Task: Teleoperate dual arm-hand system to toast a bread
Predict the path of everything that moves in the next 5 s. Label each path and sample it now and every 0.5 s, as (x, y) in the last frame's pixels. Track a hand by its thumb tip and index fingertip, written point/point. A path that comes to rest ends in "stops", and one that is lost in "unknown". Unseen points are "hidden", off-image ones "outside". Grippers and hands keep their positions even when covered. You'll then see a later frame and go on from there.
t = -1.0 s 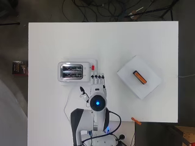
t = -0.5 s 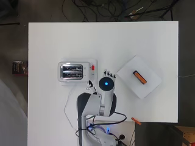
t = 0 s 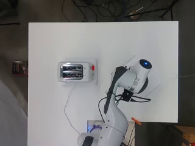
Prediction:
slice of bread: hidden hidden hidden (140, 78) (140, 78) (140, 78) (140, 78) (140, 77) (134, 71) (100, 56) (72, 57)
five-fingered robot hand: (126, 67)/(139, 62) (125, 71)/(138, 62) (116, 71)/(127, 57) (111, 73)/(121, 56) (123, 77)/(134, 65) (127, 77)/(139, 66) (128, 78)/(140, 68) (137, 81)/(144, 74) (136, 76)/(140, 71) (107, 60)/(108, 53) (79, 58)/(79, 53)

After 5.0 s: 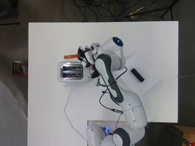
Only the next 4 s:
slice of bread: (72, 57) (74, 65) (71, 65) (73, 68) stops
five-fingered robot hand: (79, 58)/(79, 53) (82, 67)/(81, 61) (79, 69)/(78, 62) (80, 71)/(80, 65) (83, 66)/(88, 57) (87, 58)/(98, 45) (88, 60)/(98, 48) (89, 61)/(99, 50) (89, 61)/(99, 51)

